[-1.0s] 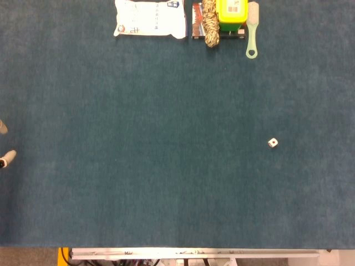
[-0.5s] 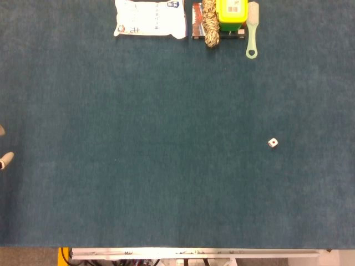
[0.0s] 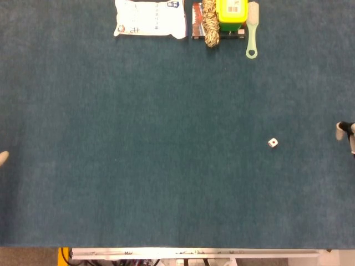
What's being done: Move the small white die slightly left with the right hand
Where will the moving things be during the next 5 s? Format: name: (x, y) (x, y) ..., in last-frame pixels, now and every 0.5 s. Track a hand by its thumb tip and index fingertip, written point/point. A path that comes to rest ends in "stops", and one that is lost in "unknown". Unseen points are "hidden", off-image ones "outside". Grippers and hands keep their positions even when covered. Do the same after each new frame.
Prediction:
small white die: (273, 143) (273, 143) (273, 143) (273, 143) (273, 143) (273, 143) (272, 144) (269, 148) stops
right robot hand: (353, 137)/(339, 138) (338, 137)/(321, 138) (322, 136)/(307, 138) (309, 135)/(295, 138) (298, 134)/(286, 137) (291, 134)/(279, 137) (287, 136)/(275, 139) (283, 141)/(272, 144) (287, 148)/(275, 150) (289, 152)/(277, 155) (286, 151)/(275, 154)

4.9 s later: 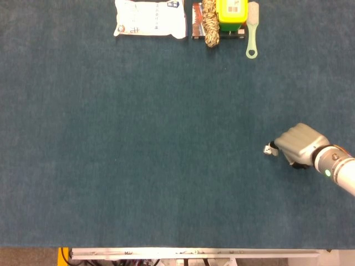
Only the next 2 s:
small white die: (268, 150) (263, 148) (257, 147) stops
right robot hand: (287, 152)/(276, 155) (282, 149)/(270, 152) (275, 147)/(262, 149) (306, 135)/(288, 128) outside

